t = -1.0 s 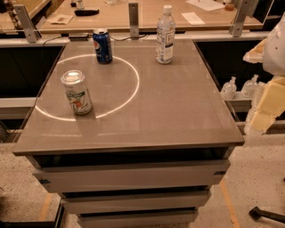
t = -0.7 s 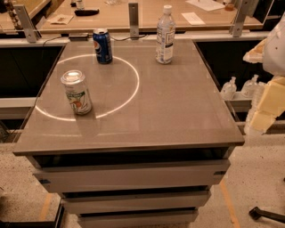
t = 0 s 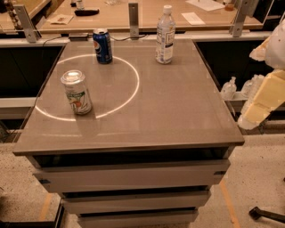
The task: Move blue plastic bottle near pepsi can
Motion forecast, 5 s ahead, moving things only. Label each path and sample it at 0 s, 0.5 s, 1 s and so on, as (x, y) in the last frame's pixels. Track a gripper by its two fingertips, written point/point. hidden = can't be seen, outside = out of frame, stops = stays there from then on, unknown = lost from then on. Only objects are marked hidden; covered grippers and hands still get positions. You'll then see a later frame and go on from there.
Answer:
robot gripper with yellow fingers: (245, 127)/(240, 121) (235, 123)/(233, 117) (229, 129)/(228, 124) (222, 106)/(223, 101) (220, 76)/(222, 72) (208, 58)/(210, 55) (193, 48)/(196, 43) (179, 42)/(183, 35) (167, 41)/(173, 33) (158, 39)/(164, 30) (150, 37)/(157, 28)

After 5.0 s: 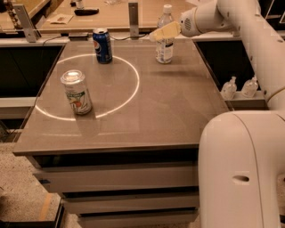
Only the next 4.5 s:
clear plastic bottle with blue label: (165, 37) (164, 37) (159, 37) (161, 36) (165, 33) (153, 26) (141, 20) (128, 19) (115, 20) (109, 30)
robot gripper with yellow fingers: (150, 37)/(157, 28) (145, 38)/(155, 30) (149, 37)/(154, 32) (152, 34)/(156, 30) (156, 32)/(160, 27) (144, 24)/(148, 19) (132, 16)/(136, 11) (119, 16)/(123, 11) (105, 18)/(110, 13) (99, 29)/(104, 24)

